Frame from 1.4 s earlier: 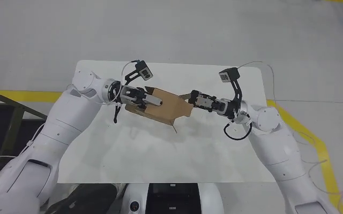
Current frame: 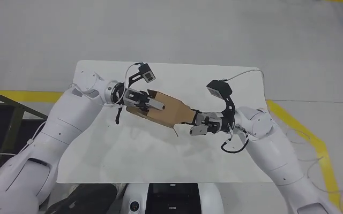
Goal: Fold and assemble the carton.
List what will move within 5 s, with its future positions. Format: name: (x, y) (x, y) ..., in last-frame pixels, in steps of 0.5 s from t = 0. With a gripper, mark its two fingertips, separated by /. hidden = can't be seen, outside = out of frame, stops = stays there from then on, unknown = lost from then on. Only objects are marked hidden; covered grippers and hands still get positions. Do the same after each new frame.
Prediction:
brown cardboard carton: (160, 109) (160, 101) (159, 93) (159, 89) (160, 100) (161, 103) (162, 104) (160, 107) (159, 108) (156, 108) (154, 109)
robot's left gripper: (165, 108)/(165, 108) (159, 93)/(159, 93) (161, 81)/(161, 81) (163, 87)/(163, 87) (165, 99)/(165, 99) (166, 102)/(166, 102) (166, 100)/(165, 100) (165, 105)/(165, 105) stops
robot's right gripper: (193, 133)/(175, 114) (208, 120)/(186, 105) (200, 125)/(176, 116) (198, 122)/(175, 114) (203, 116)/(179, 109) (200, 118)/(176, 112) (210, 111)/(185, 103) (204, 109)/(200, 88) (184, 112)/(194, 91) (181, 114)/(192, 92) (179, 115)/(190, 92)

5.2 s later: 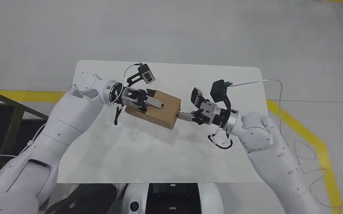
brown cardboard carton: (154, 109) (155, 110) (155, 111) (154, 109) (152, 105) (153, 105) (154, 106) (160, 106) (164, 105) stops
robot's left gripper: (164, 106)/(164, 106) (165, 108)/(165, 108) (166, 110)/(166, 110) (166, 108)/(166, 108) (159, 103)/(159, 102) (158, 102)/(158, 102) (161, 110)/(161, 110) (164, 109)/(166, 110) (166, 102)/(189, 110) (174, 95)/(194, 102) (158, 65)/(168, 80)
robot's right gripper: (177, 117)/(189, 94) (175, 118)/(187, 94) (173, 120)/(185, 96) (174, 119)/(186, 95) (181, 120)/(191, 95) (183, 125)/(192, 97) (185, 127)/(194, 97) (188, 128)/(197, 98) (190, 129)/(199, 99) (191, 138)/(197, 103) (195, 140)/(199, 104)

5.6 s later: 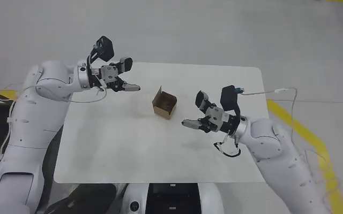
brown cardboard carton: (165, 104) (165, 104) (165, 103) (166, 101) (167, 99) (171, 95) (175, 93) (185, 90) (188, 89) (188, 89) (197, 88)
robot's left gripper: (132, 62)/(139, 91) (121, 61)/(128, 90) stops
robot's right gripper: (183, 125)/(194, 97) (171, 116)/(191, 92) (166, 118)/(186, 94) (157, 121)/(180, 98) (164, 115)/(189, 98) (171, 107)/(197, 93) (164, 103)/(191, 91) (187, 97)/(216, 92) (182, 98)/(211, 90) (179, 88)/(210, 84) (196, 89)/(229, 89)

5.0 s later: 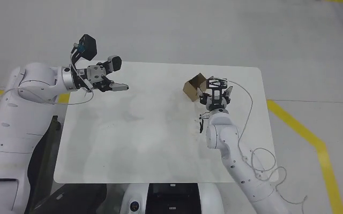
brown cardboard carton: (197, 88) (198, 88) (200, 89) (202, 90) (204, 91) (197, 91) (189, 93) (189, 100) (189, 99) (193, 97) (192, 95)
robot's right gripper: (196, 89)/(229, 89) (191, 90)/(222, 88) (207, 88)/(221, 89) (206, 88)/(217, 87) (208, 88)/(215, 88) (208, 86)/(208, 86) (193, 92)/(193, 92) (197, 96)/(197, 96) (197, 97)/(197, 97) (201, 97)/(201, 97) (199, 95)/(199, 95)

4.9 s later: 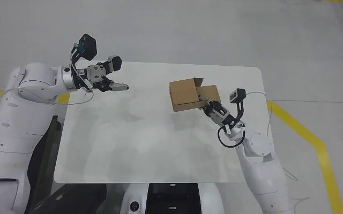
brown cardboard carton: (192, 95) (193, 94) (189, 94) (185, 95) (182, 95) (180, 94) (177, 95) (175, 95) (174, 95) stops
robot's left gripper: (121, 61)/(128, 90) (121, 61)/(128, 90) (124, 67)/(132, 97) (141, 80)/(147, 114) (150, 81)/(154, 116) (151, 83)/(156, 117) (156, 83)/(160, 117) (158, 84)/(161, 117) (159, 87)/(162, 116) (160, 91)/(163, 112) (160, 92)/(162, 113)
robot's right gripper: (198, 96)/(198, 96) (199, 95)/(199, 95) (201, 93)/(201, 94) (195, 95)/(195, 96) (188, 97)/(188, 98) (186, 96)/(186, 96) (182, 97)/(182, 97) (181, 97)/(181, 98) (180, 97)/(180, 98) (180, 98)/(180, 98) (196, 89)/(187, 101)

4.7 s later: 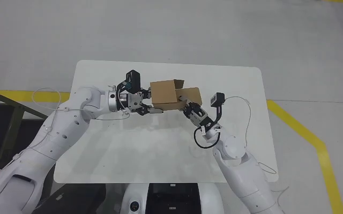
brown cardboard carton: (174, 95) (171, 97) (173, 104) (177, 113) (181, 121) (181, 123) stops
robot's left gripper: (160, 91)/(163, 112) (158, 92)/(160, 113) (159, 97)/(160, 119) (164, 106)/(163, 128) (169, 112)/(167, 135) (170, 114)/(167, 137) (170, 114)/(167, 137) (169, 115)/(167, 137) (170, 116)/(167, 138) (169, 114)/(166, 139) (166, 104)/(160, 143)
robot's right gripper: (180, 97)/(179, 98) (213, 87)/(200, 99) (199, 101)/(199, 101) (183, 114)/(183, 114) (171, 122)/(171, 122) (164, 126)/(164, 126) (164, 122)/(164, 122) (167, 123)/(167, 123) (161, 124)/(161, 124) (161, 123)/(161, 123) (167, 121)/(167, 121)

